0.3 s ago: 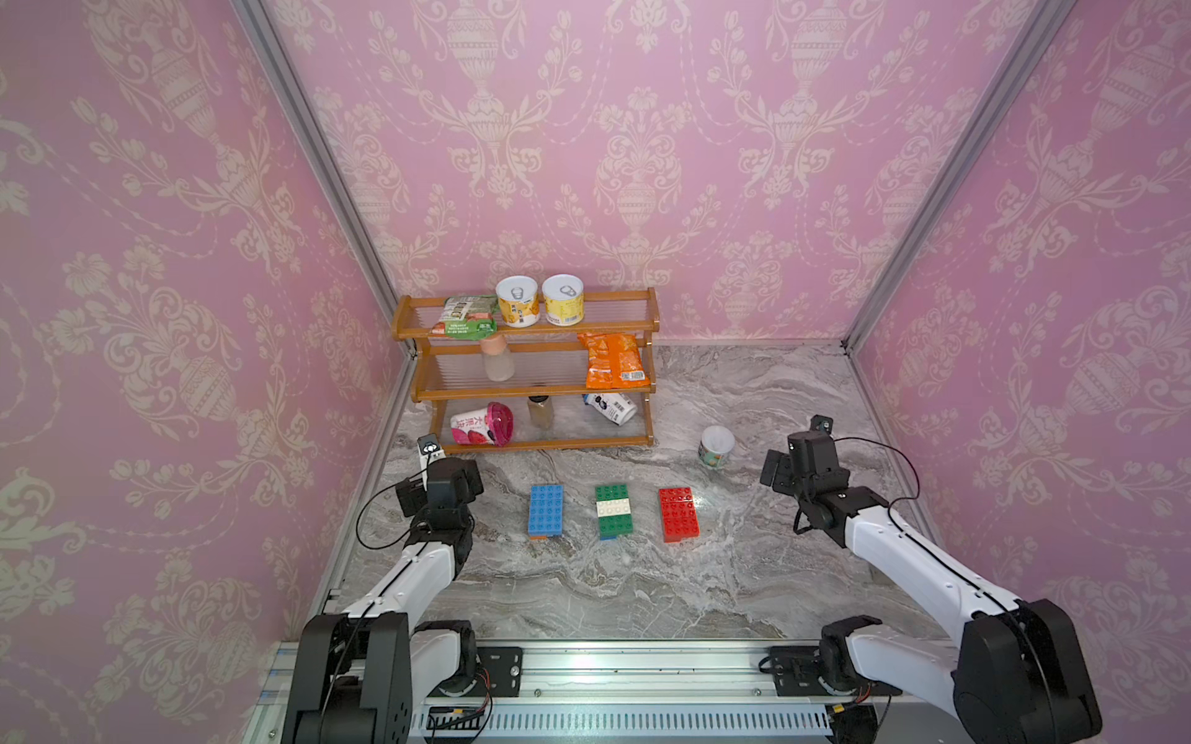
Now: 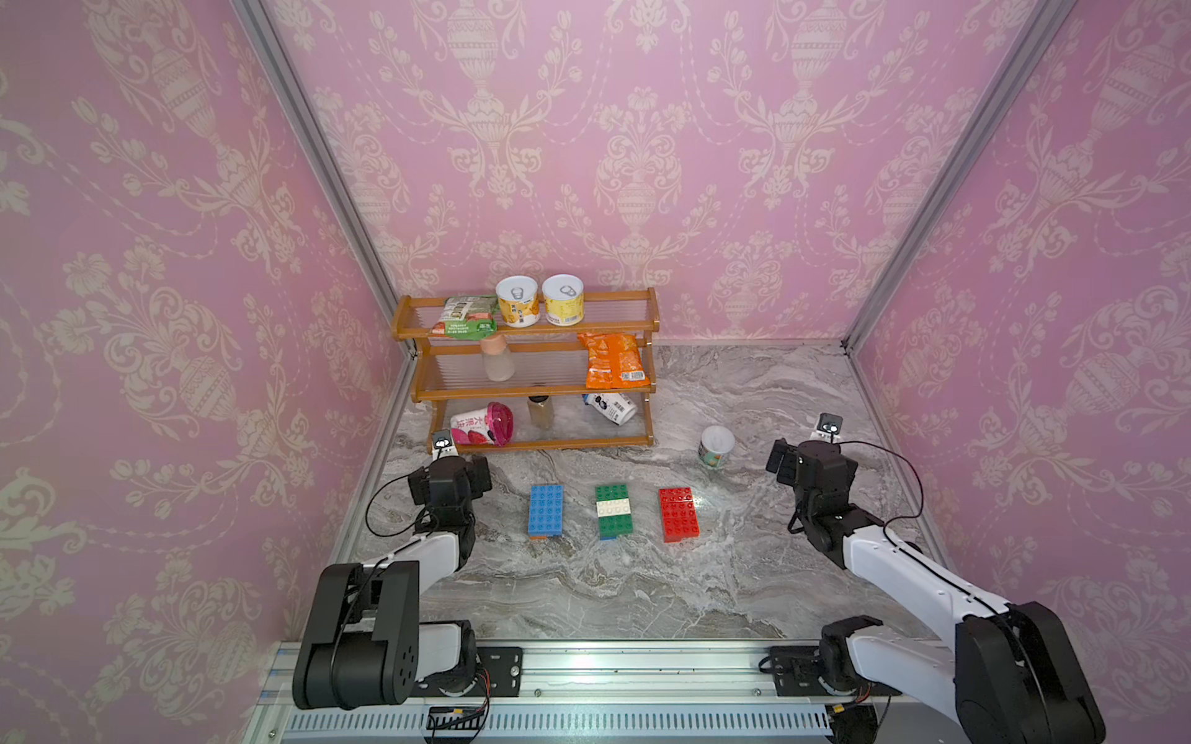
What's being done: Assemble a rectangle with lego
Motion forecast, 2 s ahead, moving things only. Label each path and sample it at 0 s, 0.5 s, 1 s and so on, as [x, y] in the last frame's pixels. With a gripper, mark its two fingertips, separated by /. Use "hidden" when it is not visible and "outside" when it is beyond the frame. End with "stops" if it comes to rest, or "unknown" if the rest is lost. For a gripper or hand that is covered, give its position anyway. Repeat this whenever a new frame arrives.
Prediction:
robot's left gripper: [425, 469]/[472, 458] [432, 460]/[480, 452] [434, 460]/[481, 453] [451, 455]/[496, 450] [460, 454]/[504, 451]

